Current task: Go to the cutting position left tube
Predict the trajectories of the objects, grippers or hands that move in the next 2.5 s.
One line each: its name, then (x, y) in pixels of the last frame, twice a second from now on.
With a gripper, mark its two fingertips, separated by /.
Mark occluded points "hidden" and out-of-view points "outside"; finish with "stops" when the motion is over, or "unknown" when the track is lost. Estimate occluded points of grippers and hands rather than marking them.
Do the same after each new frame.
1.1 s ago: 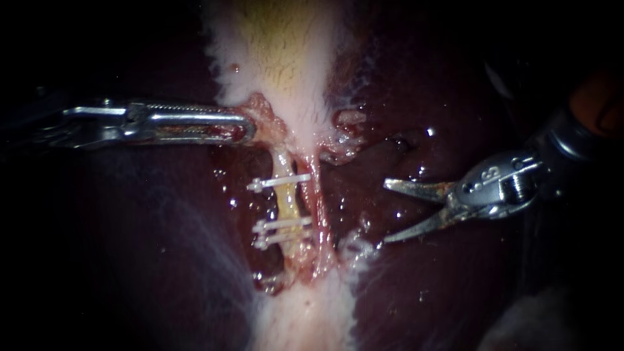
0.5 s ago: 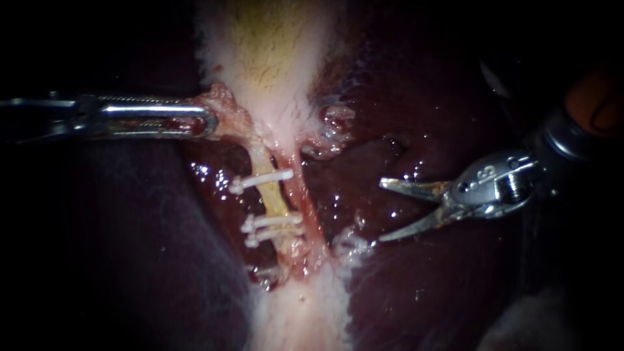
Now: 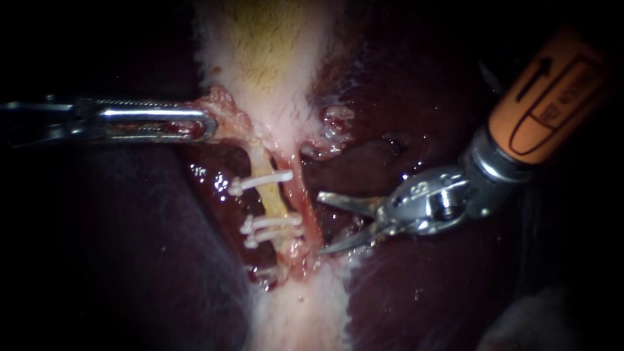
yellowish tube with white clips: (272, 202) (271, 203) (270, 203) (265, 205) (259, 209) (252, 213)
right gripper: (319, 196)/(319, 253) (286, 192)/(280, 244) (275, 185)/(260, 230) (249, 192)/(238, 236) (219, 202)/(217, 249) (206, 207)/(206, 256)

